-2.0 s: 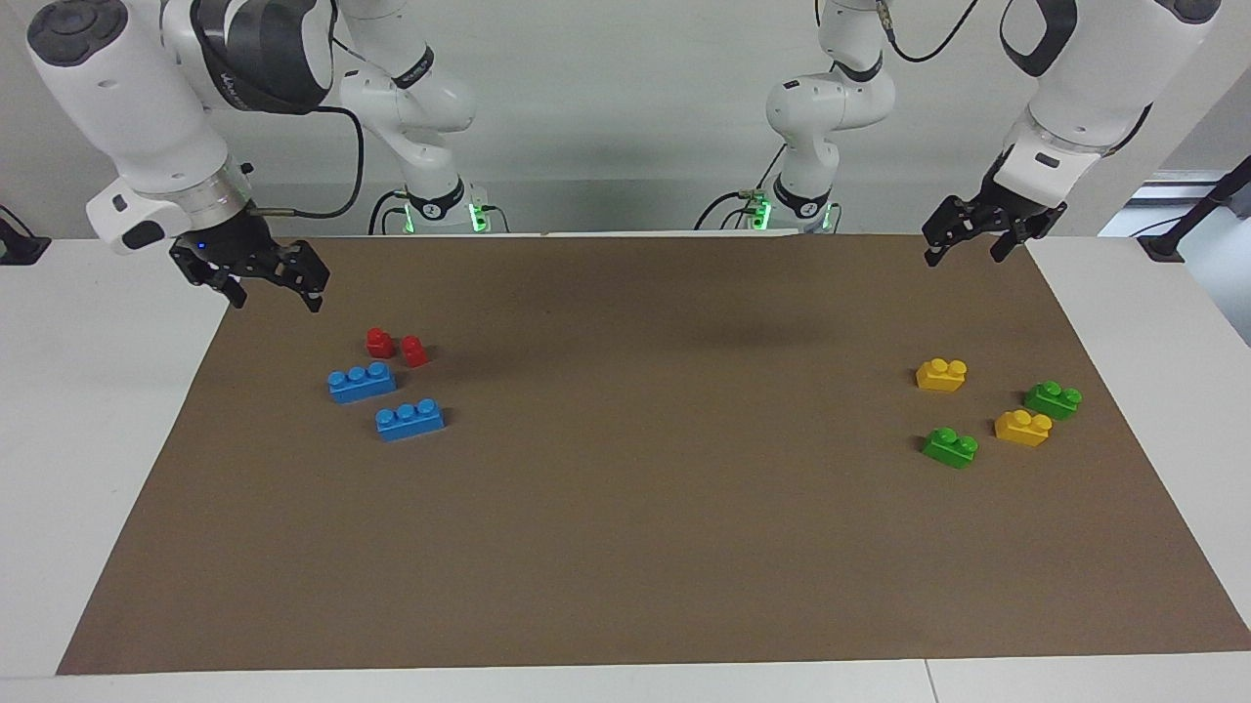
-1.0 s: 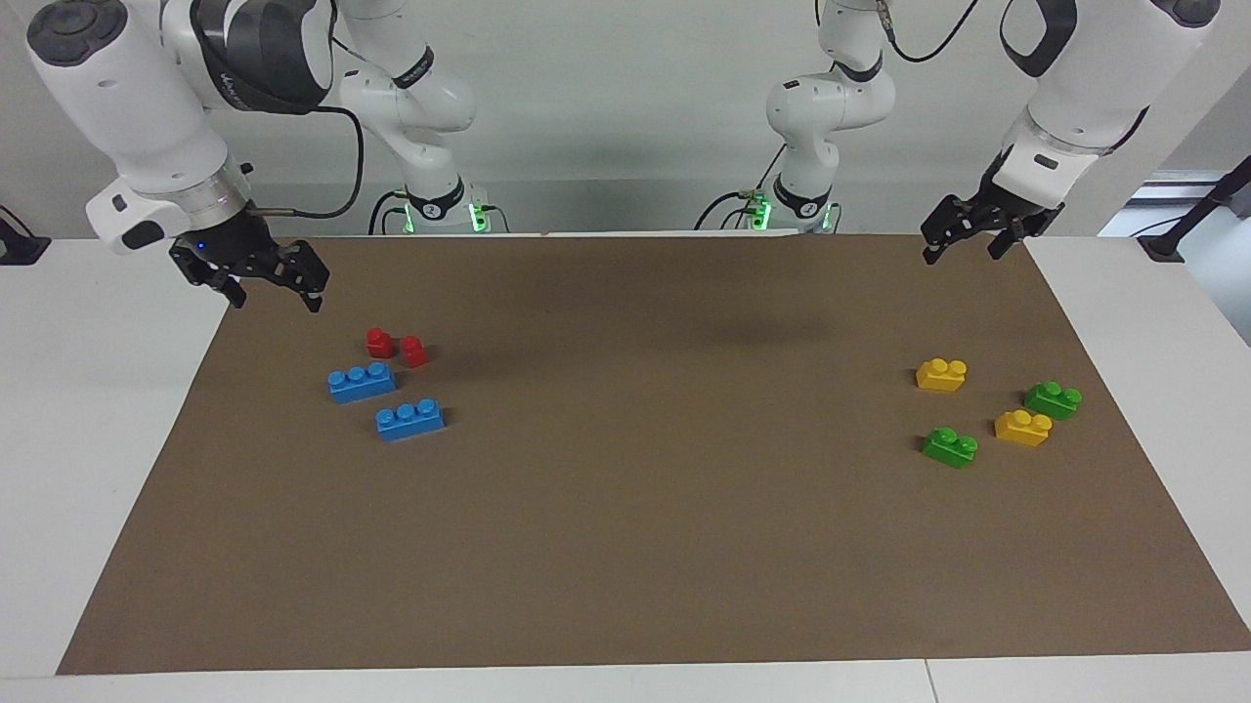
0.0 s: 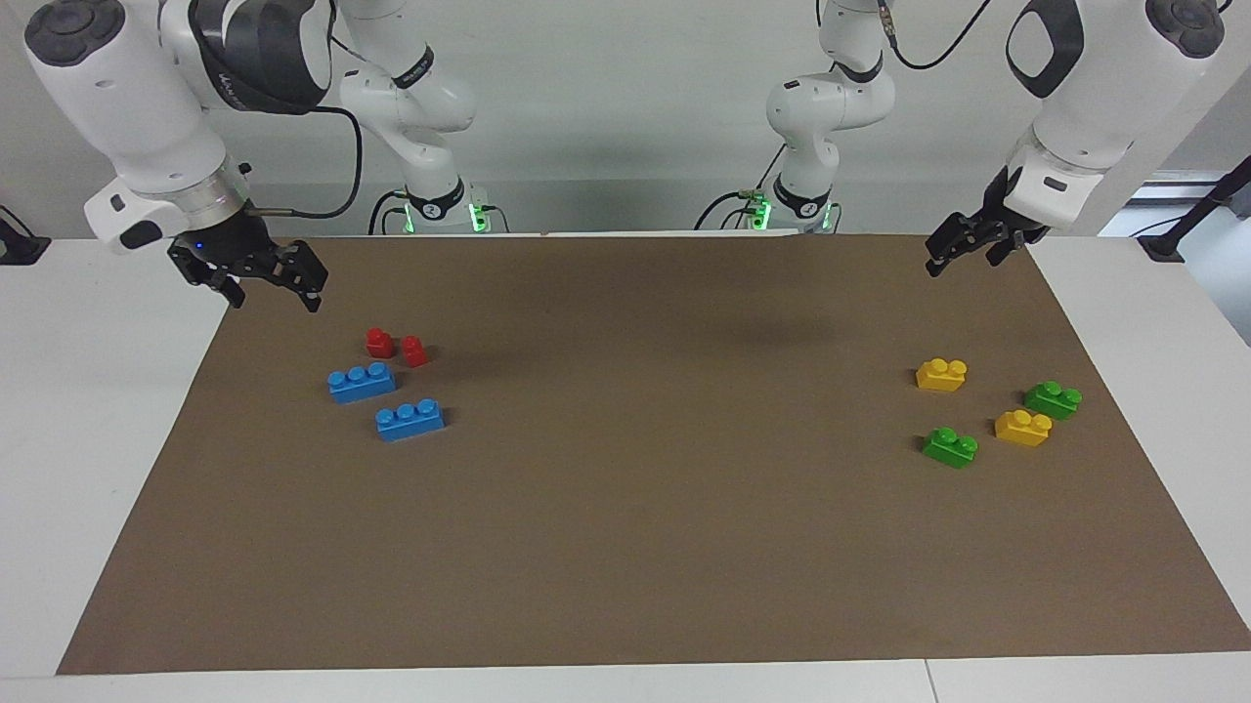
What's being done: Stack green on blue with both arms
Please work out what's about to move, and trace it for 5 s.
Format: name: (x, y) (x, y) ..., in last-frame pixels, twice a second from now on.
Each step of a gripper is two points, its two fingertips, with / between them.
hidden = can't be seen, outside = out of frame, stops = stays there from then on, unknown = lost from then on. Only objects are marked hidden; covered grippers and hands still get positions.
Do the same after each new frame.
blue brick: (409, 418) (409, 418) (409, 418) (409, 418) (409, 418) (409, 418) (409, 418) (409, 418) (410, 417) (458, 403) (532, 383)
green brick: (950, 447) (950, 447) (950, 447) (950, 447) (950, 447) (950, 447) (950, 447) (950, 447) (950, 446) (941, 425) (926, 394)
robot's left gripper: (937, 271)/(992, 260) (940, 307)/(991, 294) (947, 344)/(990, 324) (959, 394)/(982, 359) (969, 421)/(980, 380) (968, 446)/(972, 402) (967, 466)/(968, 422) (964, 467)/(964, 424) (963, 459)/(963, 442) (958, 457)/(959, 441) (942, 411)/(943, 394)
robot's right gripper: (244, 301)/(314, 306) (243, 310)/(306, 325) (291, 360)/(310, 403) (353, 386)/(350, 437) (379, 384)/(379, 433) (377, 388)/(380, 436) (379, 394)/(382, 440) (385, 397)/(387, 443) (390, 405)/(392, 439) (399, 415)/(399, 433) (506, 381)/(506, 400)

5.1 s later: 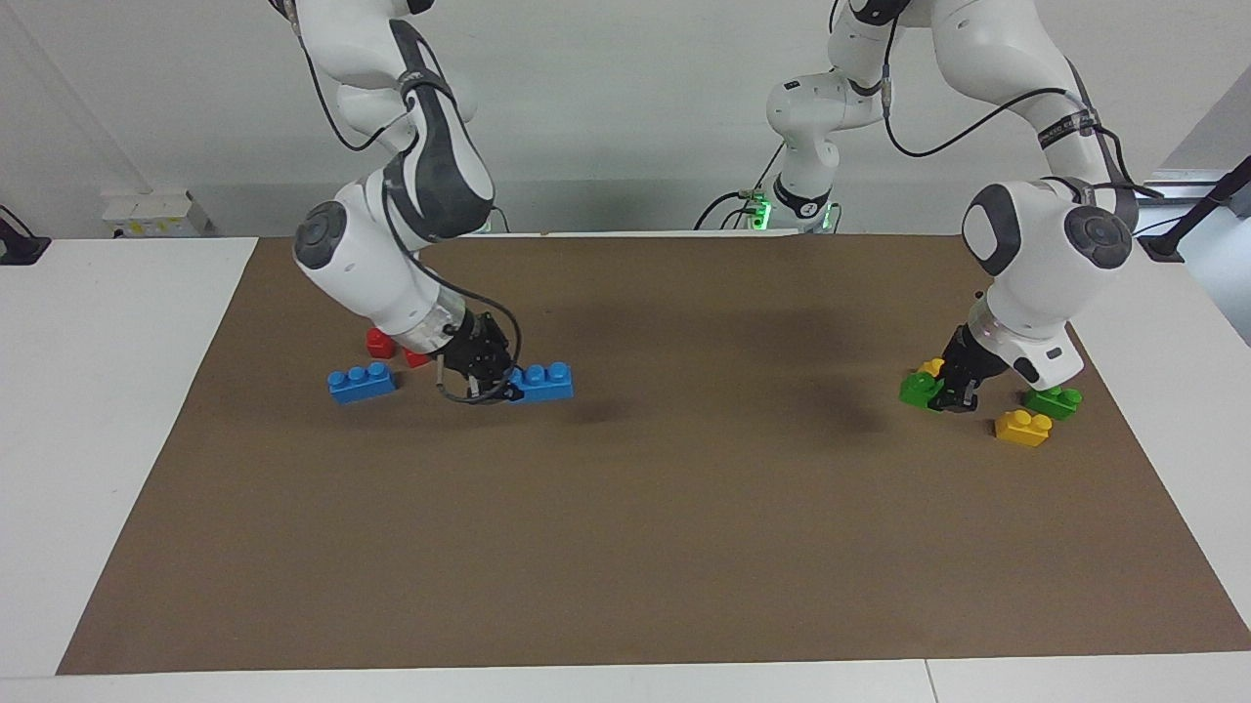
blue brick: (541, 381) (610, 370) (654, 369) (665, 376) (668, 380) stops
green brick: (925, 391) (855, 360) (800, 341) (777, 340) (768, 343) (738, 346) (704, 349) (685, 360) (678, 367) stops
robot's left gripper: (938, 406)/(939, 389) (885, 370)/(882, 352) (806, 354)/(801, 336) (799, 352)/(794, 335) (792, 357)/(786, 339) (746, 355)/(740, 339) (714, 358)/(709, 344) (702, 375)/(696, 361) (693, 378)/(687, 364) stops
robot's right gripper: (522, 376)/(522, 395) (607, 370)/(608, 387) (638, 363)/(639, 379) (645, 371)/(646, 386) (651, 375)/(652, 391) stops

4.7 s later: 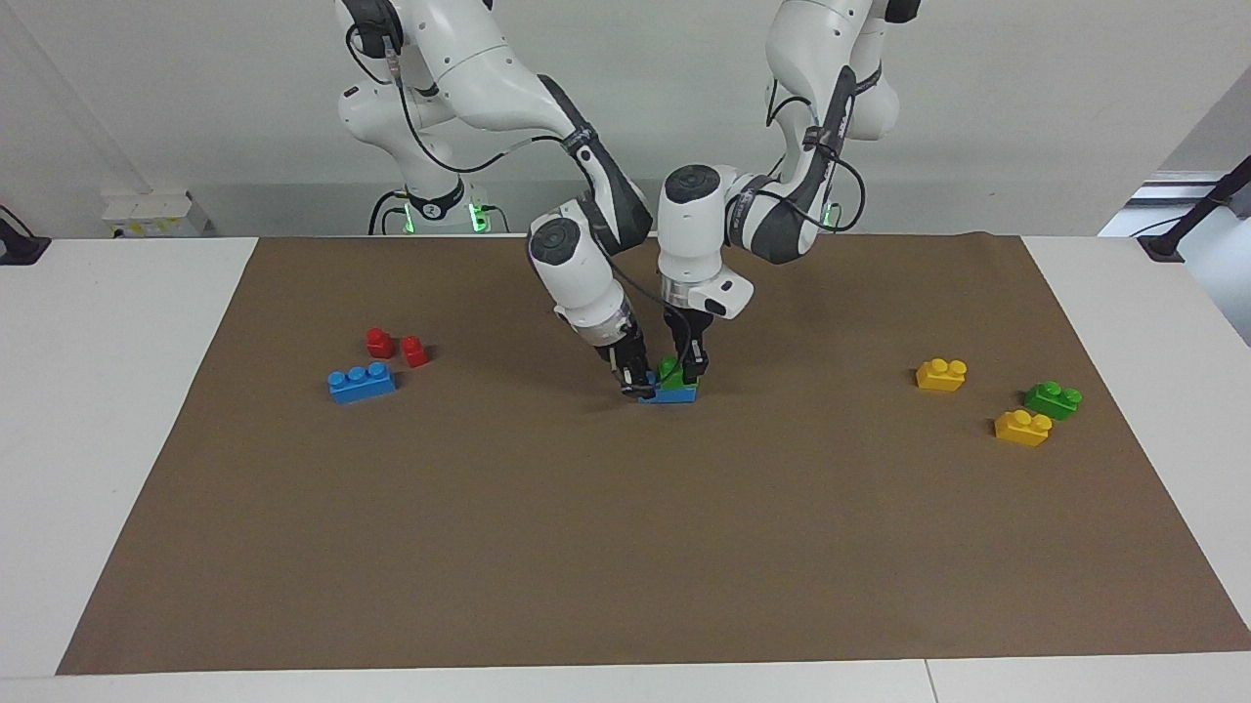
robot's left gripper: (690, 384)/(685, 371) (705, 398)/(695, 374) (747, 405)/(731, 367) (780, 399)/(766, 358) (835, 394)/(832, 348) (886, 388)/(909, 347) (959, 357)/(1011, 334) (945, 303)/(1003, 290) (935, 288)/(994, 278) (923, 284)/(983, 273) (937, 257)/(998, 246)
robot's right gripper: (650, 382)/(651, 397) (646, 382)/(647, 401) (628, 383)/(626, 422) (533, 387)/(532, 432) (386, 350)/(407, 390) (298, 298)/(348, 318) (271, 257)/(332, 267) (272, 256)/(336, 264) (272, 255)/(337, 263) (261, 258)/(329, 261) (260, 259)/(329, 260)

